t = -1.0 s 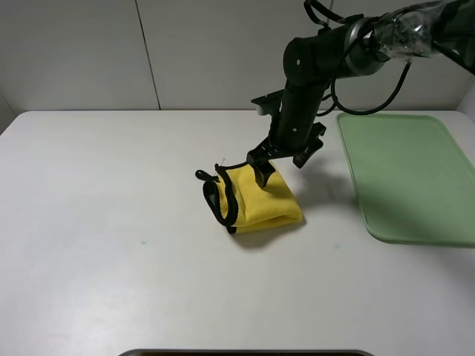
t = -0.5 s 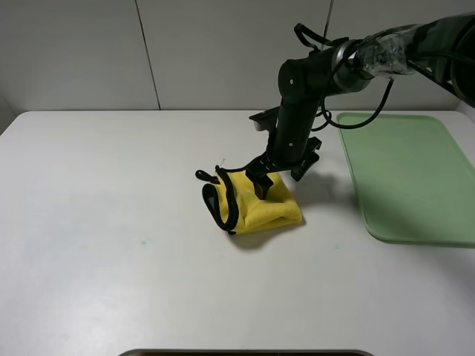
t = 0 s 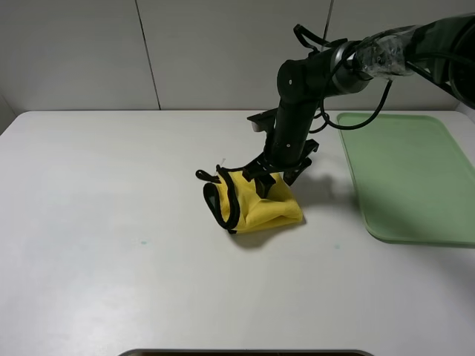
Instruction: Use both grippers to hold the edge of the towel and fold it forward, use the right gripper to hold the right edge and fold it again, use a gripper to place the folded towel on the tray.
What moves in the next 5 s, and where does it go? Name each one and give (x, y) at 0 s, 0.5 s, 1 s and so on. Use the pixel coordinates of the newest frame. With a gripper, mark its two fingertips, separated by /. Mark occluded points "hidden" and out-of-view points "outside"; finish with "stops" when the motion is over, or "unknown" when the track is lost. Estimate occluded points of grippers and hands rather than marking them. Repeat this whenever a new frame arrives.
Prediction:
yellow towel with black trim: (252, 201) (255, 199) (262, 192) (286, 178) (323, 167) (368, 158) (392, 156) (398, 157) stops
black robot gripper: (263, 198)/(288, 185) (269, 193)/(281, 187) (278, 181)/(282, 179) (301, 164)/(304, 162) (339, 156)/(342, 154) (386, 152)/(389, 150) (411, 152)/(414, 150) (405, 151)/(441, 149) (403, 150)/(454, 148) (408, 138)/(464, 137) (403, 117)/(467, 112)

